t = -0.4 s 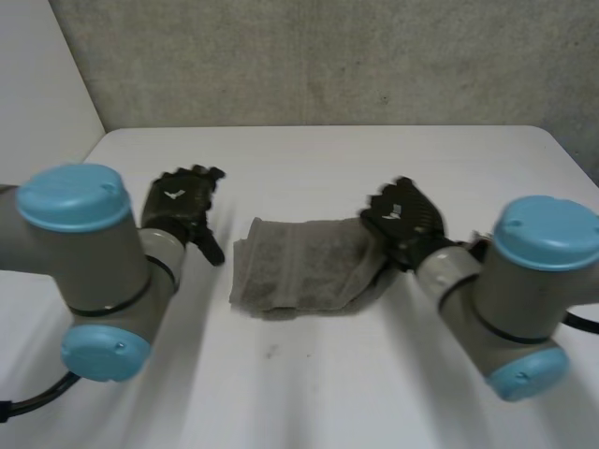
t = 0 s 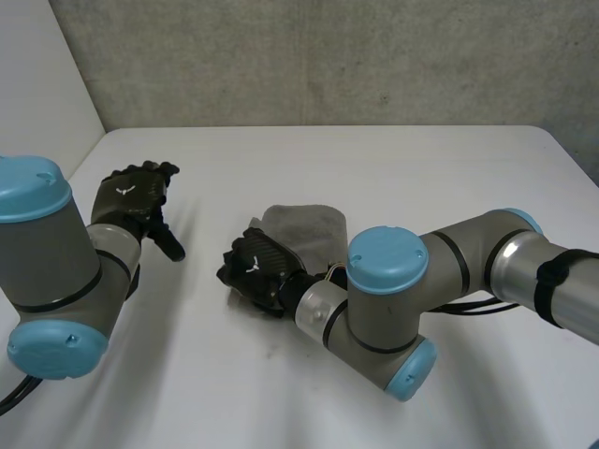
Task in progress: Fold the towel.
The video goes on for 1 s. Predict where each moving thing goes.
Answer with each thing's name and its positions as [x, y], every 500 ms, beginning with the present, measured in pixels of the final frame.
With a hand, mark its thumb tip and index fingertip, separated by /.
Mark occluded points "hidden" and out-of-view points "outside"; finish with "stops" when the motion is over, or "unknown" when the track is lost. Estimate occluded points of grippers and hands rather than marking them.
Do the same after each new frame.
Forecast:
left robot hand: [179, 256]/[177, 170] [271, 246]/[283, 157] [259, 300]/[260, 228]
right robot hand: [245, 295]/[221, 275] [360, 244]/[343, 160] [329, 300]/[308, 232]

